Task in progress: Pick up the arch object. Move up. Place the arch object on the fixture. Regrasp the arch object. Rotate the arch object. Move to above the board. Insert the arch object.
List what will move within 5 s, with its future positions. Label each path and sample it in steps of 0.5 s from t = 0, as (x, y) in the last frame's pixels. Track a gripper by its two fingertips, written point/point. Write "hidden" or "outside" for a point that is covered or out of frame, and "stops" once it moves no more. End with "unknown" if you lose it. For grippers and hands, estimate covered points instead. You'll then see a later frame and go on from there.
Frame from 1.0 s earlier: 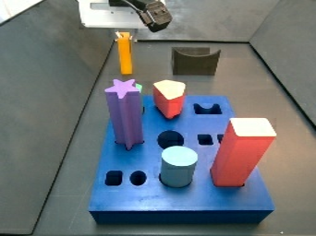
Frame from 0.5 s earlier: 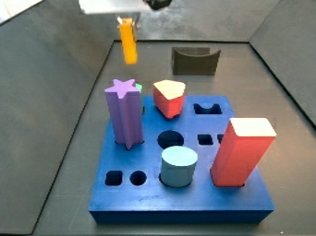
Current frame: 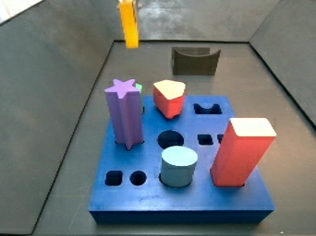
orange arch block: (129, 23) (130, 0) hidden hidden hidden hidden hidden hidden (177, 0) (194, 4) (209, 14)
gripper: (141, 20)/(126, 21) outside outside outside outside outside outside outside outside outside outside

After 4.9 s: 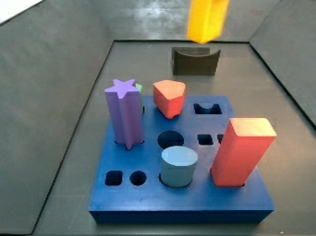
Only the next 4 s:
orange arch block: (209, 12) (211, 20) (219, 37) (224, 56) (229, 76) (213, 85) (215, 88) (210, 93) (202, 98)
blue board with holes: (178, 155) (178, 155) (178, 155) (178, 155) (178, 155) (178, 155) (178, 155) (173, 154) (167, 153)
gripper: outside (225, 13)/(210, 5) (225, 44)/(216, 35) (232, 69)/(226, 58) (235, 85)/(232, 73) (215, 92)/(213, 80) (219, 95)/(217, 83) (210, 97)/(209, 86) (204, 115)/(203, 104)

